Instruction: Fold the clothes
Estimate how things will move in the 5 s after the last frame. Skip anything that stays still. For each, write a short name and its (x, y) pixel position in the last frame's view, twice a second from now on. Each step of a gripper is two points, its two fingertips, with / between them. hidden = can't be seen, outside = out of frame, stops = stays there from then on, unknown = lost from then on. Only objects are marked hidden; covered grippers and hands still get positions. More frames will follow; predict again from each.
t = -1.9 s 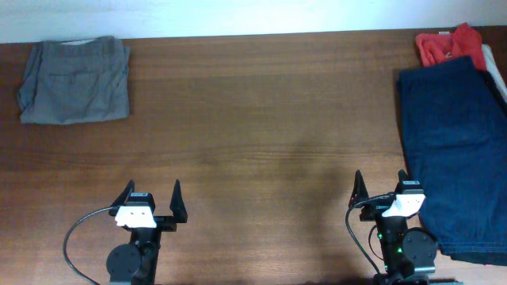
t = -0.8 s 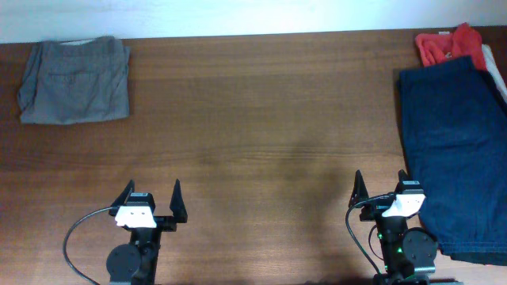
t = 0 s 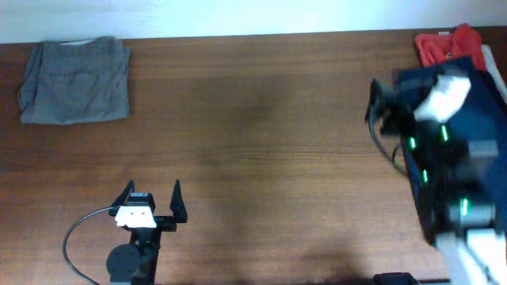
robot's right gripper: (377, 77)/(423, 83) (391, 75)/(430, 71) (394, 94)/(429, 91) (413, 96)/(422, 96) (430, 79)/(437, 80) (413, 78)/(433, 81) (384, 91)/(410, 90) (410, 97)/(410, 97) (397, 91)/(419, 91) (410, 95)/(413, 95) (438, 71)/(438, 71)

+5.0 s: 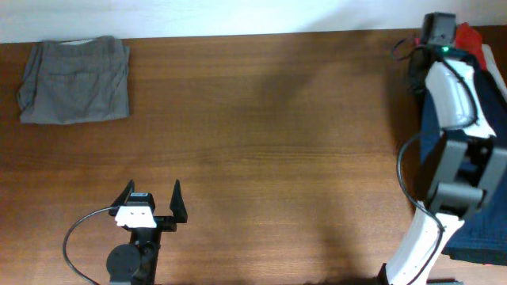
navy blue shorts: (467, 152) (420, 127) (340, 137) (260, 148) (239, 150) (239, 150) (277, 150) stops
robot's left gripper: (130, 182)/(173, 180) (130, 182)/(173, 180) (130, 182)/(173, 180) (130, 182)/(173, 180) (130, 182)/(173, 180) (130, 182)/(173, 180) (130, 182)/(173, 180) (130, 182)/(173, 180) (130, 182)/(173, 180) (157, 176)/(197, 187) (147, 128)/(188, 131)
robot's right gripper: (438, 71)/(438, 71) (375, 33)/(375, 33) (212, 92)/(212, 92) (277, 90)/(317, 82) (310, 131)/(346, 131) (315, 156)/(334, 156) (357, 148)/(366, 148) (395, 85)/(436, 93) (445, 95)/(487, 109) stops

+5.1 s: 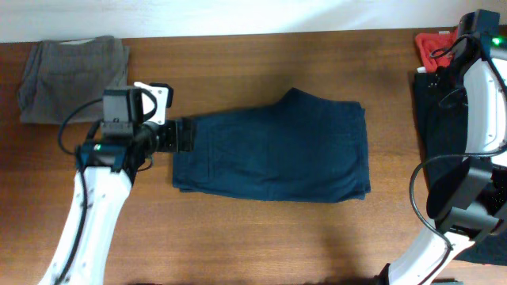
navy blue shorts: (277, 150) (277, 150) (262, 153) (240, 153) (256, 157) (226, 158) (195, 158) (219, 154) (234, 153) (247, 154) (257, 158)
robot's left gripper: (152, 123)/(192, 124) (167, 161)/(199, 153) (174, 166)/(174, 166) (179, 128)/(179, 128) (257, 145)/(257, 145) (119, 125)/(119, 125) (167, 138)/(167, 137) (221, 138)/(221, 138) (261, 149)/(266, 149) (250, 145)/(255, 145) (278, 174)/(282, 175)

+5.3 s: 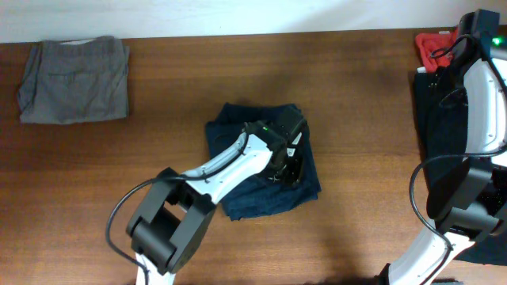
navy blue shorts: (262, 161) (262, 161) (265, 162) (272, 164) (279, 166) (284, 168) (281, 173) (280, 173) (280, 174) (276, 176) (281, 177)
robot's left gripper: (286, 175)/(300, 177) (316, 185)/(320, 186) (285, 148)/(294, 149) (305, 165)/(313, 167) (313, 157)/(341, 172) (248, 201)/(248, 201) (238, 160)/(255, 162) (245, 149)/(253, 150) (249, 205)/(257, 206) (222, 168)/(262, 171) (227, 184)/(252, 180)

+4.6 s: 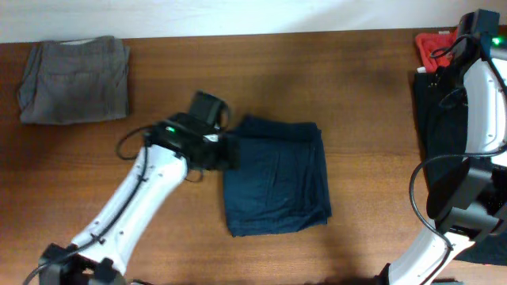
navy blue shorts: (276, 177) (282, 177) (209, 97) (135, 55) (111, 53) (101, 58) (95, 64) (89, 70) stops
robot's left gripper: (196, 158)/(236, 155) (236, 185)/(248, 183) (169, 104)/(169, 104) (98, 63)/(99, 63) (72, 64)/(73, 64) (53, 65)/(53, 65) (18, 76)/(53, 71) (53, 98)/(92, 92) (50, 107)/(50, 107) (52, 117)/(72, 110) (17, 96)/(62, 81)

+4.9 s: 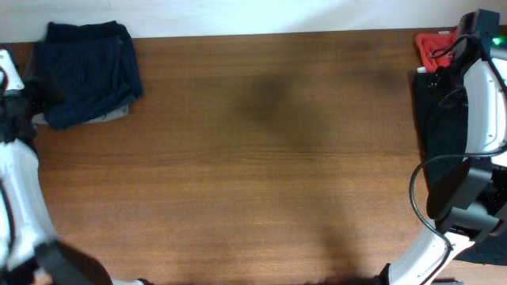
robot's left gripper: (4, 90)/(49, 74) (86, 175)/(124, 157) (108, 225)/(147, 203) (151, 157)/(189, 176) (139, 165)/(185, 173) (133, 180)/(177, 182) stops
robot's right gripper: (446, 95)/(488, 109) (446, 95)/(488, 109) (446, 95)/(488, 109) (446, 95)/(488, 109) (446, 95)/(488, 109) (446, 95)/(488, 109) (446, 95)/(488, 109) (439, 78)/(485, 92) (434, 83)/(504, 97) (392, 161)/(440, 167) (366, 166)/(407, 166)

